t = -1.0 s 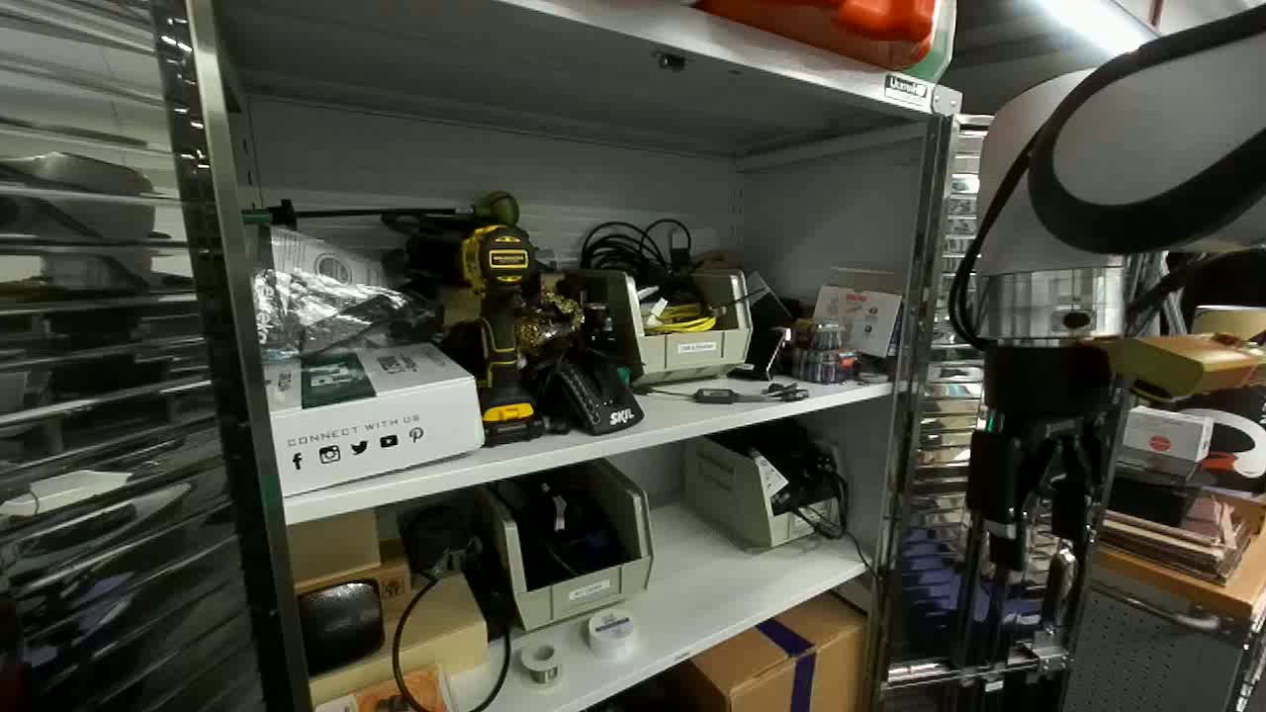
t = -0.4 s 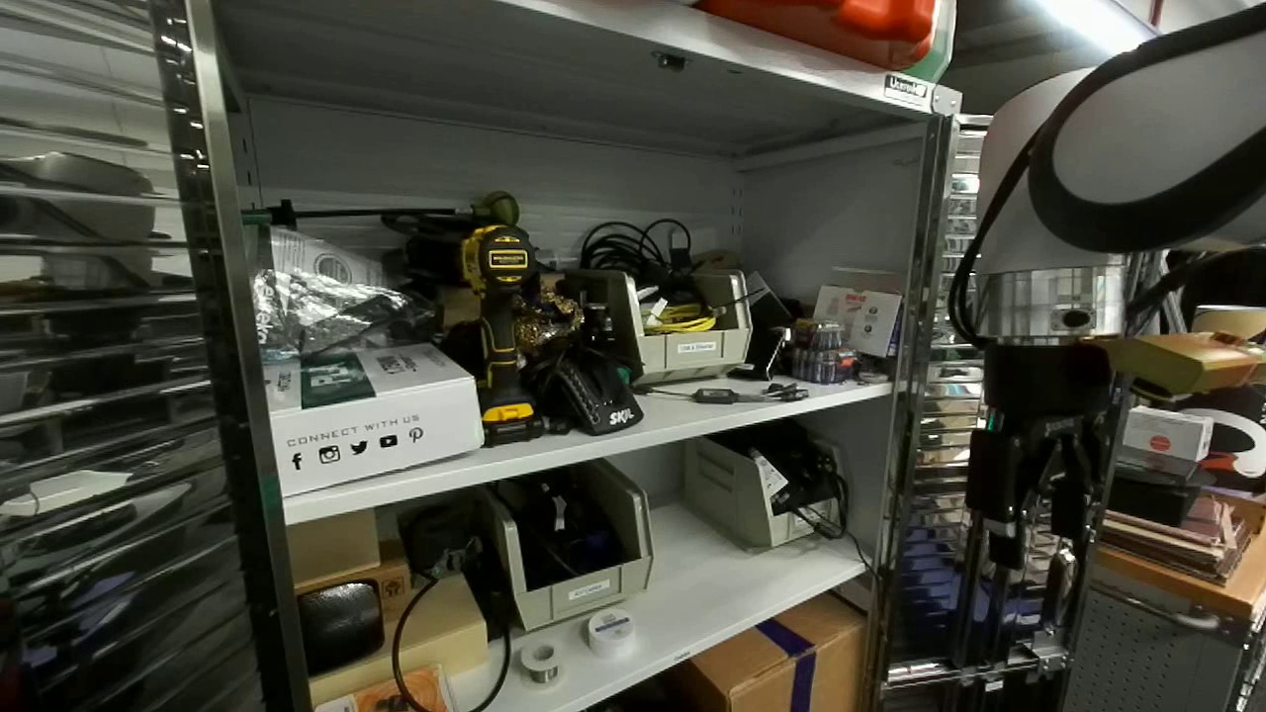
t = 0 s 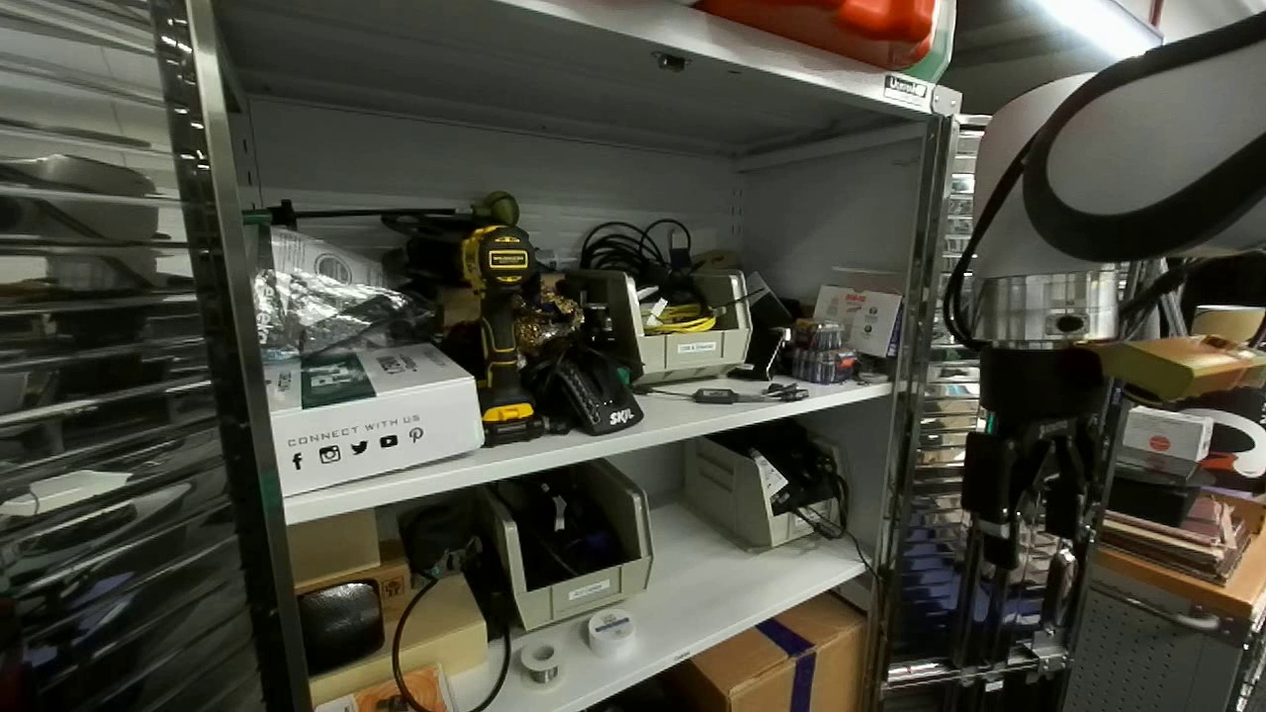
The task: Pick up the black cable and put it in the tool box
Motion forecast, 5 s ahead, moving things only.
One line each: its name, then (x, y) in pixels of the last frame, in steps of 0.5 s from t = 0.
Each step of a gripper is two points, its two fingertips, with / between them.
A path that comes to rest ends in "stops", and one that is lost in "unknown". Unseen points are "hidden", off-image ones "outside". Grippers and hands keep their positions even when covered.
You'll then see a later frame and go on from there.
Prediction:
black cable: (742, 396) (742, 396) (742, 396) (742, 396) (742, 396) (742, 396) (742, 396) (743, 396) (750, 391) (761, 386) (773, 384)
gripper: (1057, 537)/(1001, 564) (985, 455)/(941, 486) (880, 412)/(865, 444) (802, 371)/(802, 406) (757, 375)/(765, 409) (716, 379)/(729, 410) (721, 380)/(737, 407) (725, 394)/(737, 410) (734, 396)/(743, 407) (753, 381)/(759, 395) (775, 391)/(781, 409)

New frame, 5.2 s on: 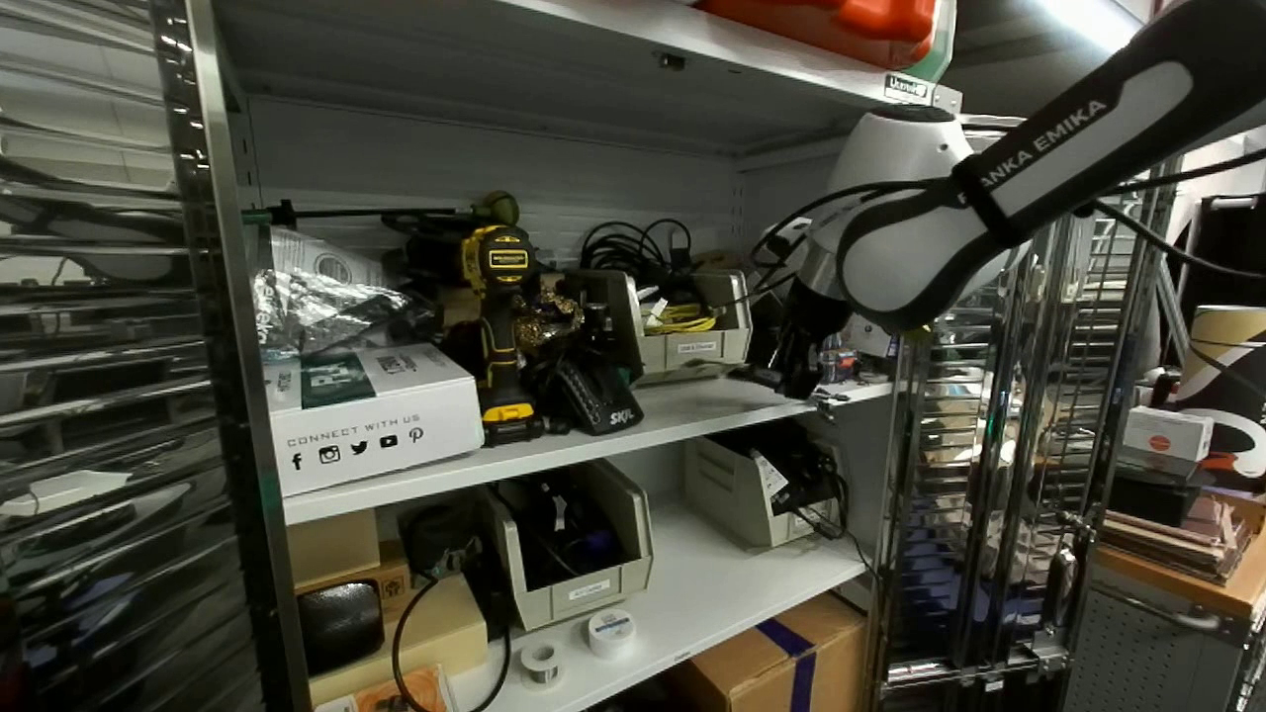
black cable: (777, 384) (780, 368) (766, 344) (731, 274) (693, 255) (632, 277) stops
gripper: (776, 378)/(778, 397) (779, 359)/(772, 378) (764, 326)/(749, 339) (732, 255)/(714, 261) (694, 230)/(675, 231) (641, 278)/(619, 277) (670, 259)/(622, 262) (677, 211)/(625, 210) (738, 238)/(689, 243) (818, 306)/(774, 318) (871, 351)/(825, 366)

